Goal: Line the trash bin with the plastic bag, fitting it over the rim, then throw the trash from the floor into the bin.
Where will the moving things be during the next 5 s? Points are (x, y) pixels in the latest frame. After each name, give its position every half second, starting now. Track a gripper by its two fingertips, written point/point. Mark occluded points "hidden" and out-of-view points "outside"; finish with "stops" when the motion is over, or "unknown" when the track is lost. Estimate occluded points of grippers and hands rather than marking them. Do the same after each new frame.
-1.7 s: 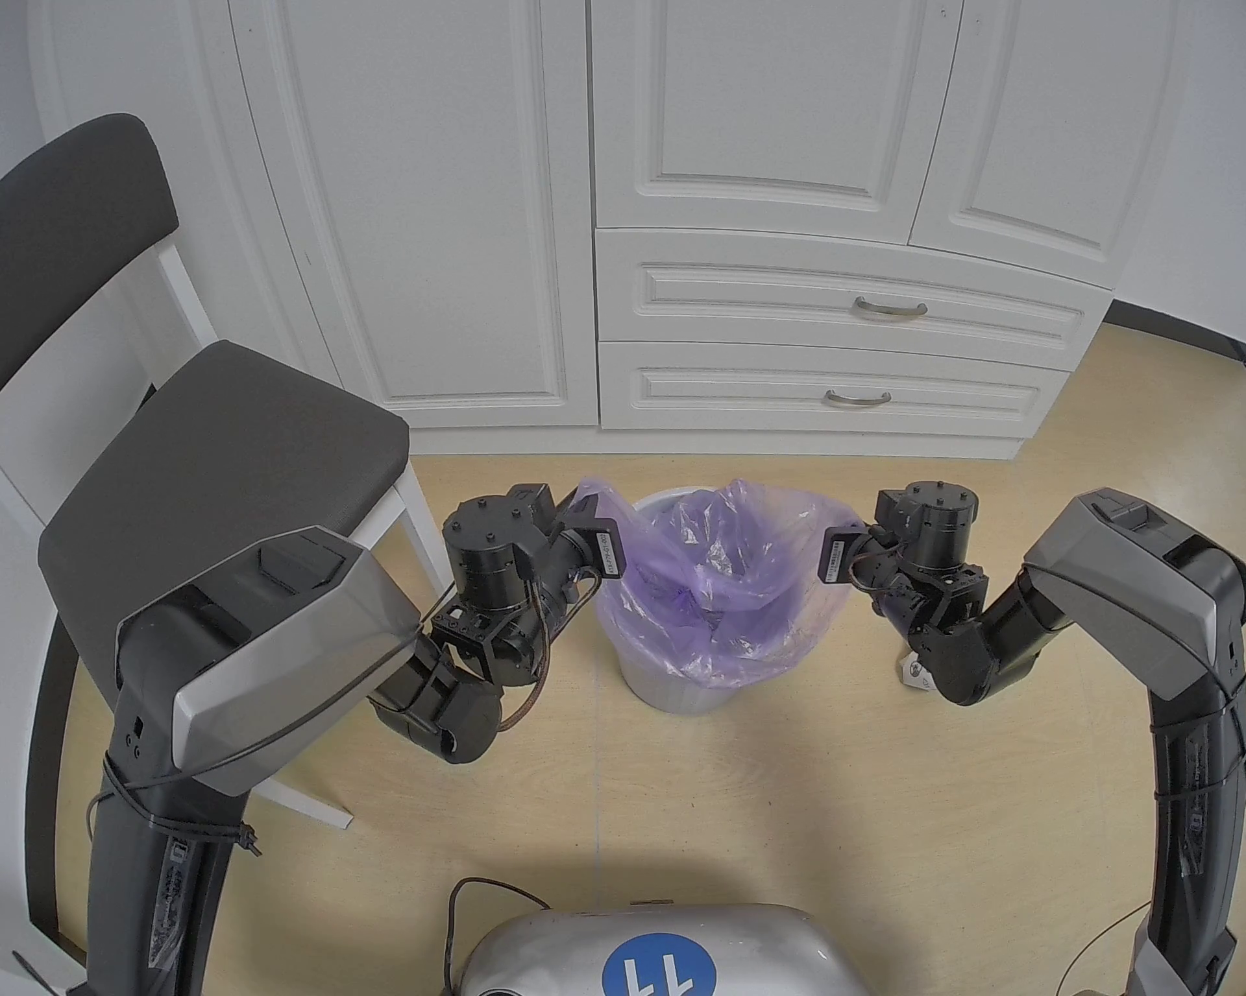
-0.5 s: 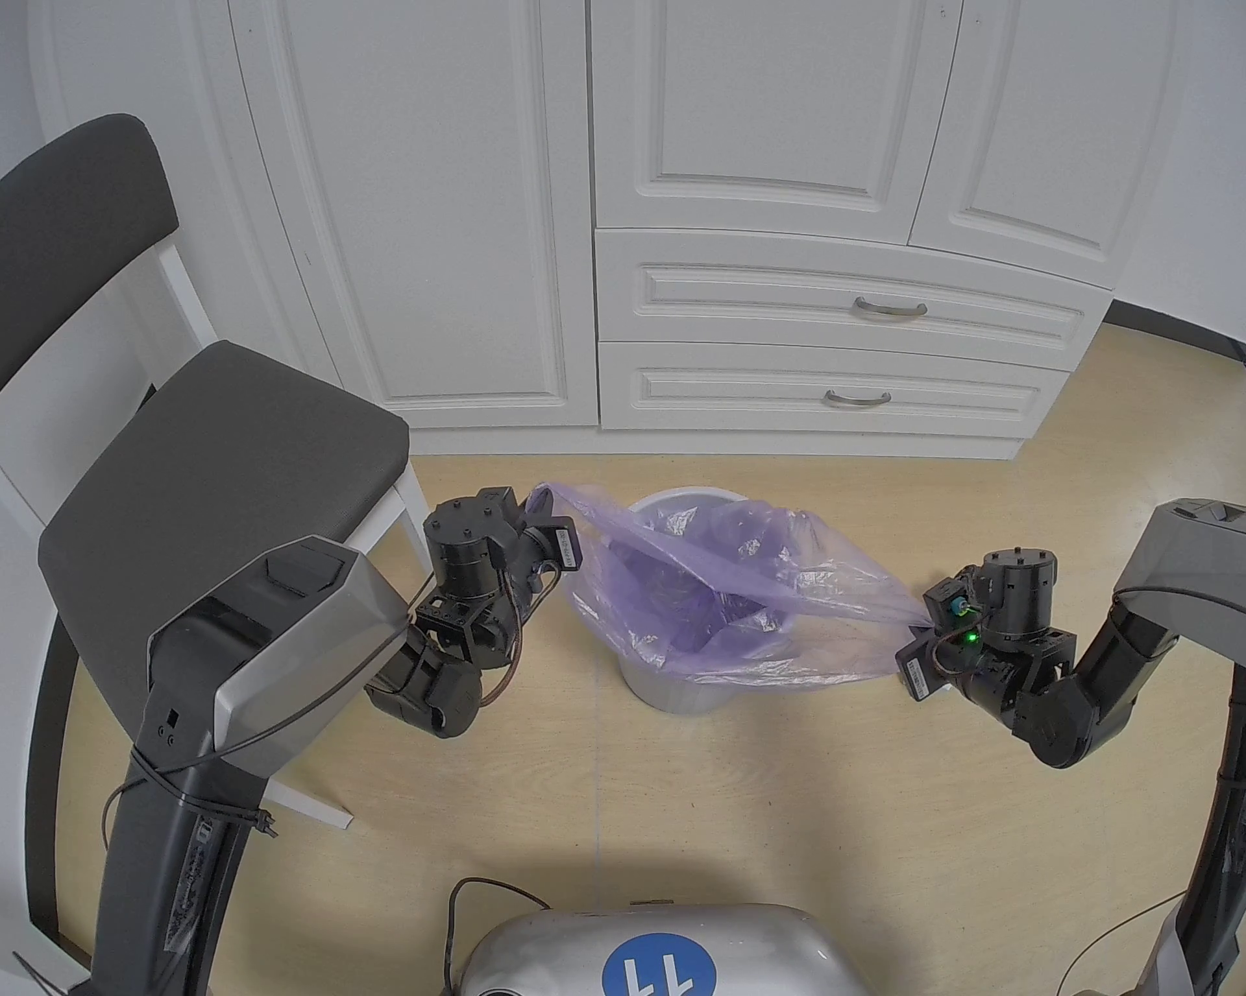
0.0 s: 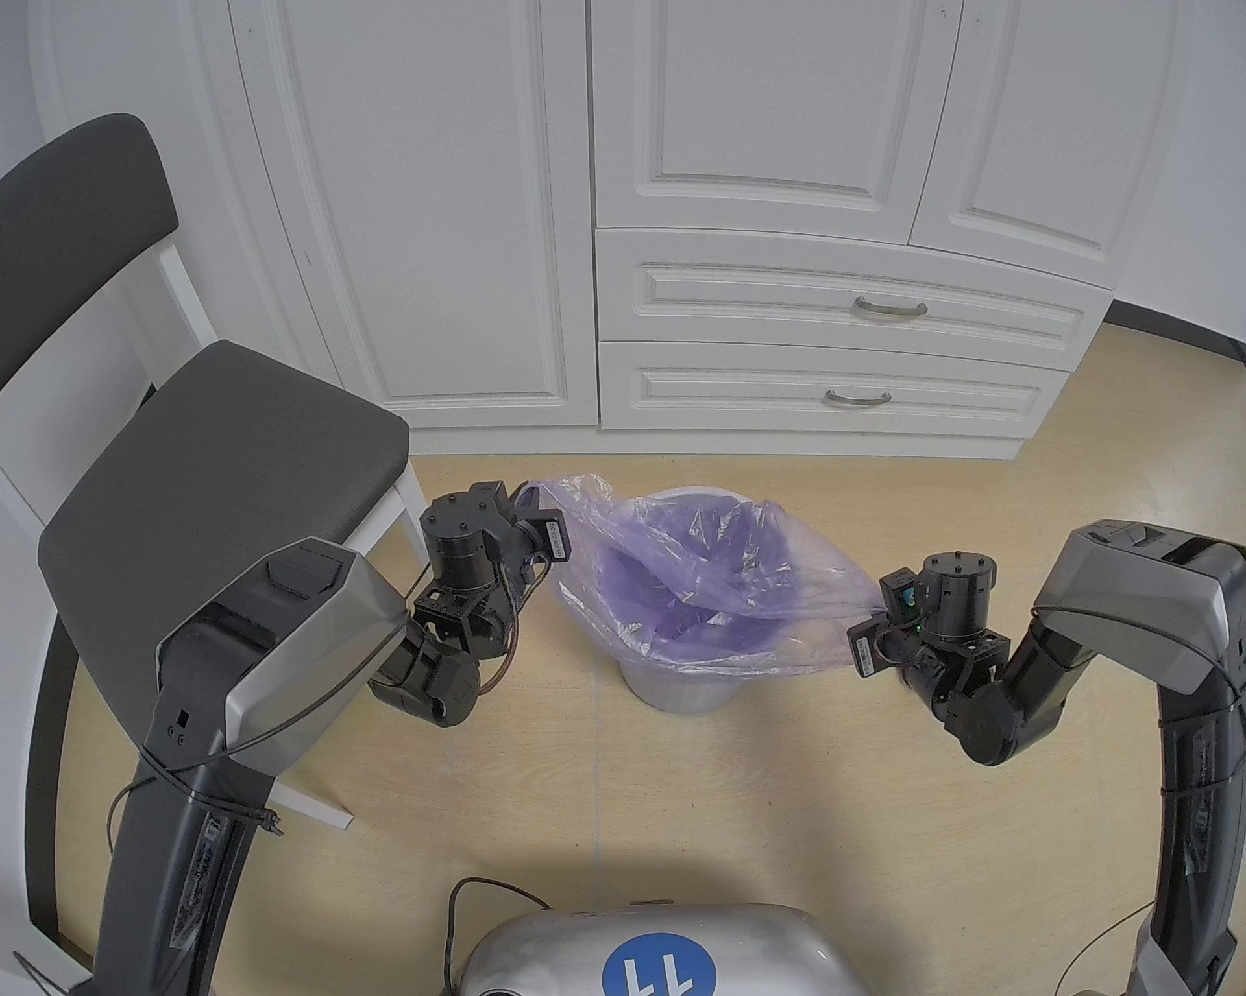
purple plastic bag: (697, 580) (697, 593) (697, 607) (697, 603) (701, 608) (707, 614) (709, 618) (709, 620) (702, 618) (693, 615) (690, 615)
robot's left gripper: (529, 489)/(534, 488) (523, 467)/(528, 467) (529, 521)/(534, 521) (530, 507)/(534, 507) (531, 521)/(536, 521) (529, 523)/(534, 523) (523, 529)/(527, 528) (521, 530)/(526, 530) (521, 529)/(526, 529) (483, 529)/(567, 526) (483, 528)/(567, 525)
robot's right gripper: (873, 602)/(877, 600) (853, 575)/(857, 574) (853, 627)/(857, 626) (858, 616)/(863, 615) (833, 673)/(904, 632) (869, 666)/(938, 619) (873, 683)/(930, 639) (886, 689)/(924, 648) (852, 642)/(908, 603) (738, 585)/(825, 555) (709, 614)/(794, 583)

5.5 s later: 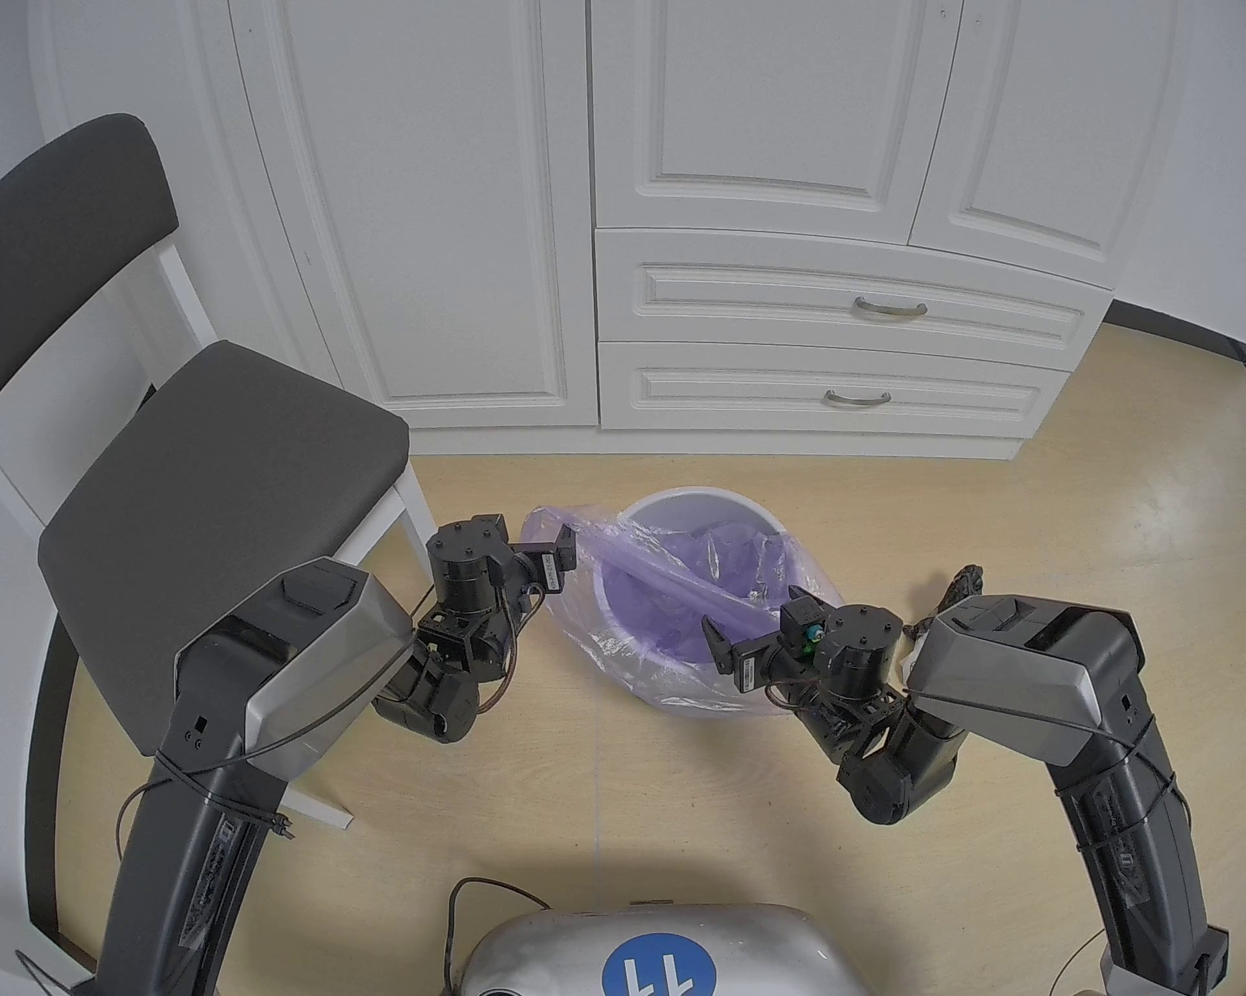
purple plastic bag: (687, 615) (680, 608) (664, 605) (676, 593) (685, 589) (692, 580) (699, 570) (702, 570) stops
robot's left gripper: (484, 526)/(568, 523) (484, 520)/(568, 516) (493, 507)/(583, 510) (497, 495)/(590, 498) (498, 493)/(591, 496) (499, 494)/(591, 498) (499, 493)/(592, 496) (500, 494)/(592, 498) (504, 498)/(597, 502) stops
robot's right gripper: (708, 618)/(789, 590) (730, 601)/(735, 600) (679, 641)/(684, 642) (716, 531)/(719, 534) (755, 527)/(757, 530) (760, 500)/(762, 502) (787, 464)/(790, 466) (811, 465)/(813, 467) (825, 464)/(828, 467) (793, 434)/(844, 482) (763, 507)/(827, 545)

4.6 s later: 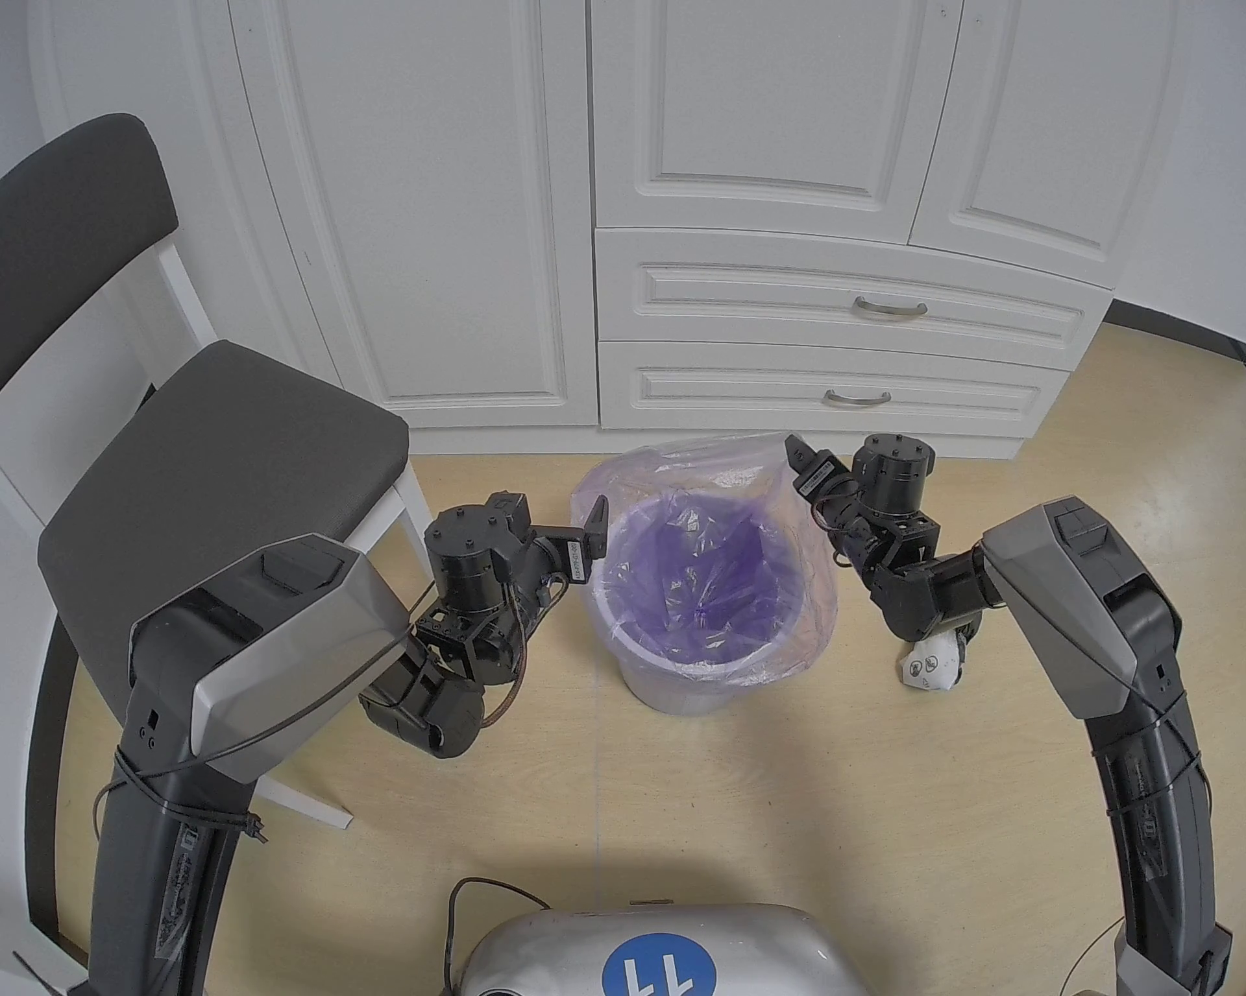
purple plastic bag: (709, 560) (707, 563) (710, 570) (712, 569) (708, 578) (707, 577) (707, 576) (706, 576) (701, 579) (694, 592) (688, 604)
robot's left gripper: (508, 498)/(600, 502) (510, 502)/(602, 507) (511, 507)/(603, 512) (512, 508)/(603, 513) (517, 509)/(608, 514) (523, 530)/(608, 528) (493, 523)/(574, 513) (489, 529)/(569, 519) (487, 531)/(566, 520) (482, 525)/(559, 511) (474, 557)/(549, 545)
robot's right gripper: (789, 441)/(842, 489) (767, 514)/(833, 551) (797, 535)/(865, 564) (817, 493)/(879, 530) (810, 517)/(865, 557) (818, 477)/(870, 521) (816, 484)/(872, 527) (805, 496)/(858, 546) (819, 516)/(874, 560) (807, 552)/(859, 594) (802, 578)/(855, 617)

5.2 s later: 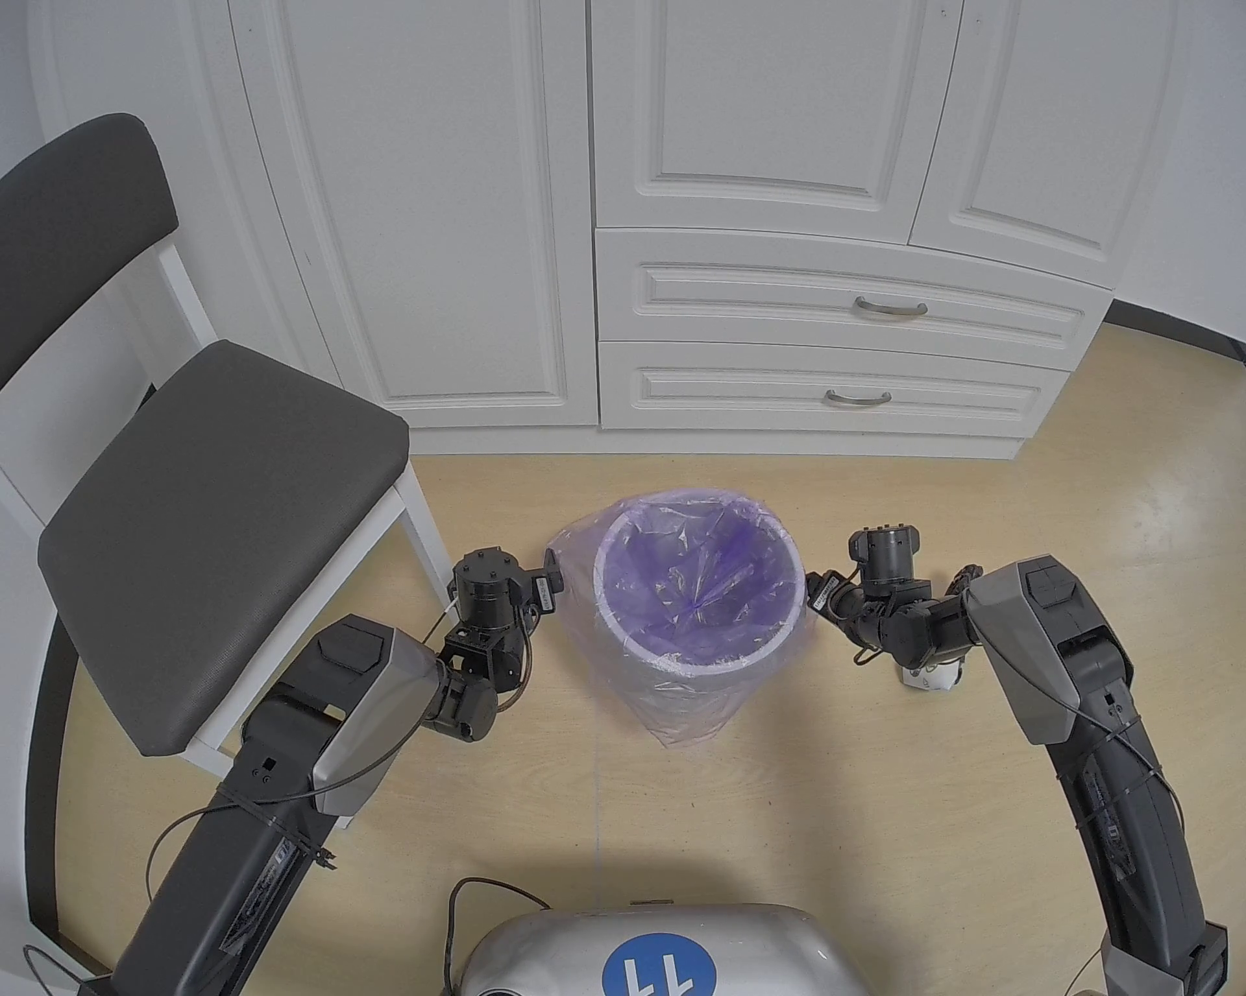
robot's left gripper: (473, 566)/(548, 554) (477, 589)/(552, 580) (476, 609)/(549, 599) (473, 606)/(546, 595) (455, 596)/(529, 593) (452, 614)/(527, 626) (493, 631)/(571, 658) (509, 626)/(588, 655) stops
robot's right gripper: (802, 583)/(855, 621) (801, 599)/(855, 632) (798, 618)/(854, 643) (803, 627)/(860, 650) (799, 660)/(861, 667) (793, 647)/(856, 646) (809, 615)/(871, 619) (821, 599)/(879, 615) (819, 566)/(865, 599) (793, 566)/(842, 598) (779, 645)/(834, 657)

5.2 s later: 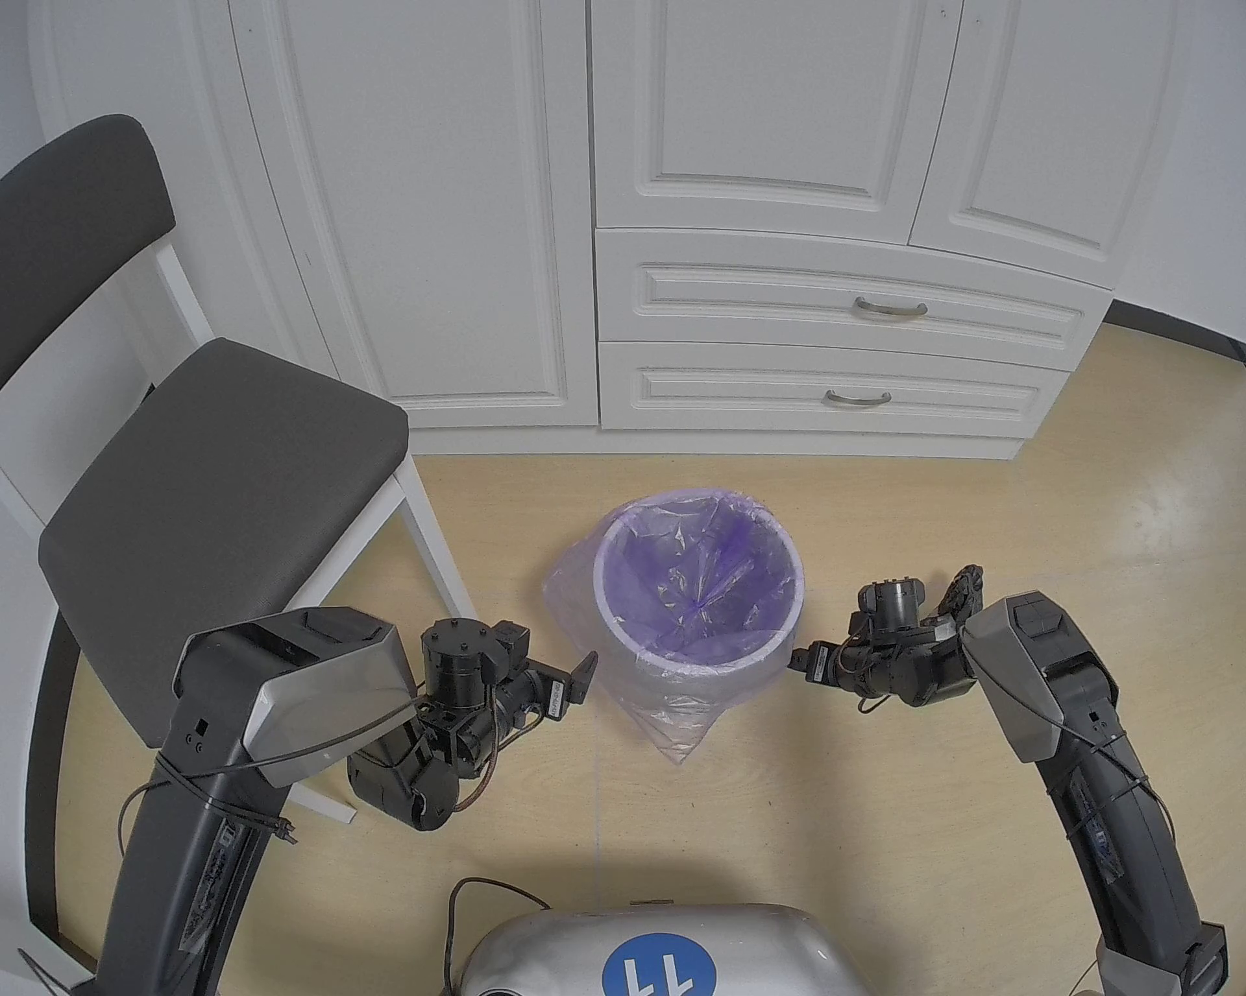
robot's left gripper: (512, 628)/(592, 657) (513, 637)/(592, 666) (503, 605)/(583, 619) (502, 602)/(579, 608) (513, 640)/(584, 653) (488, 636)/(559, 651) (462, 596)/(537, 622) (499, 562)/(572, 581) (515, 631)/(583, 650) (492, 627)/(563, 645) (463, 644)/(544, 672)
robot's right gripper: (782, 660)/(836, 672) (790, 644)/(847, 656) (789, 634)/(845, 646) (786, 644)/(842, 656) (786, 646)/(843, 658) (787, 647)/(843, 659) (787, 648)/(843, 660) (788, 648)/(844, 660) (788, 650)/(844, 662) (788, 650)/(845, 662) (797, 656)/(855, 665)

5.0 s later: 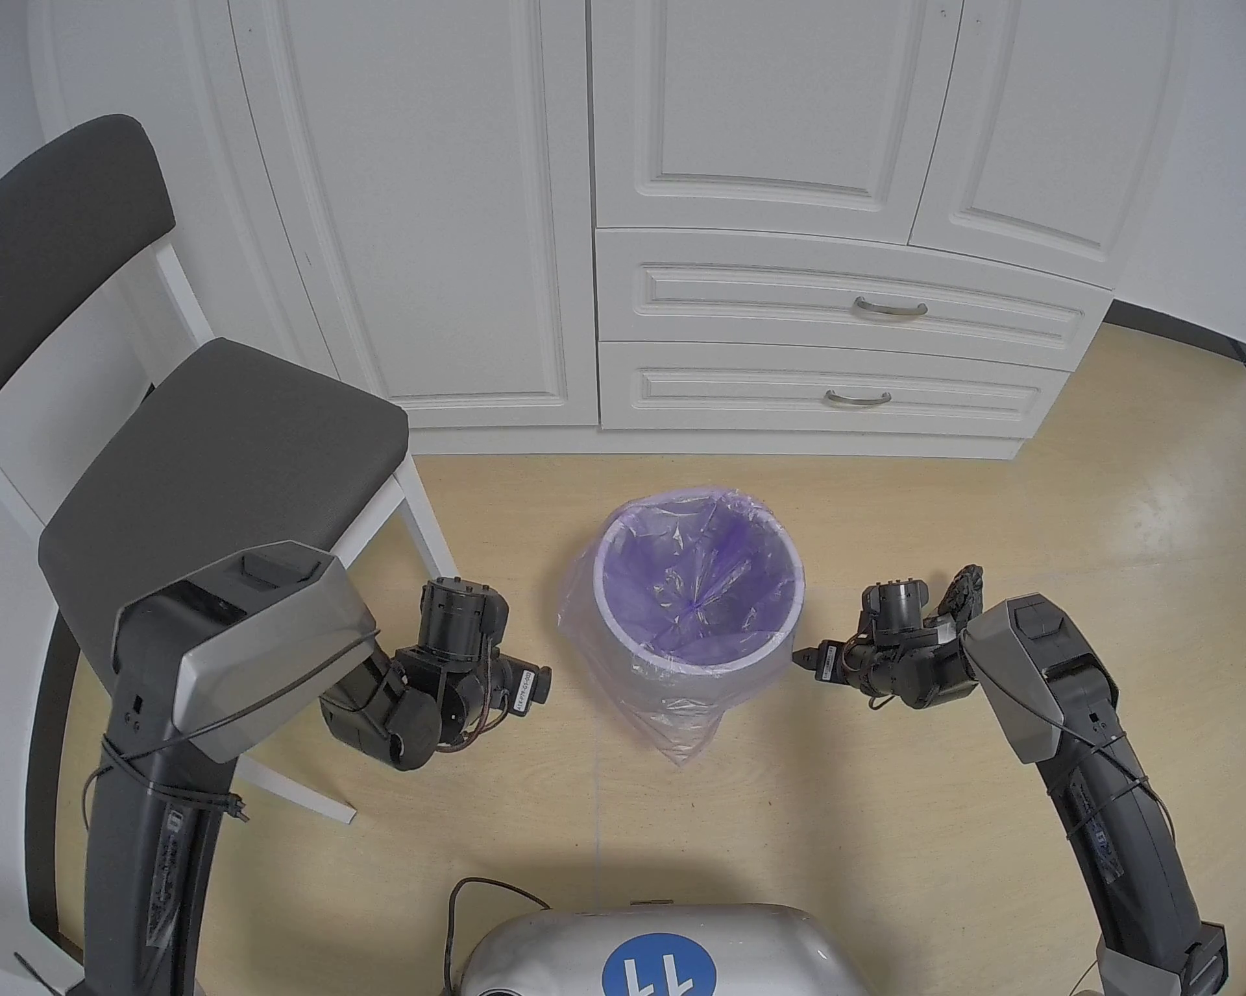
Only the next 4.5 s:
robot's left gripper: (463, 644)/(544, 672) (501, 636)/(599, 667) (497, 683)/(593, 707) (496, 706)/(589, 727) (494, 713)/(586, 733) (494, 714)/(585, 734) (494, 717)/(585, 737) (497, 723)/(586, 742) stops
robot's right gripper: (797, 656)/(855, 665) (800, 662)/(859, 668) (810, 660)/(871, 660) (756, 681)/(810, 672) (774, 739)/(812, 704) (757, 683)/(811, 663) (785, 636)/(838, 625) (792, 639)/(843, 635) (835, 605)/(874, 616) (798, 561)/(827, 585)

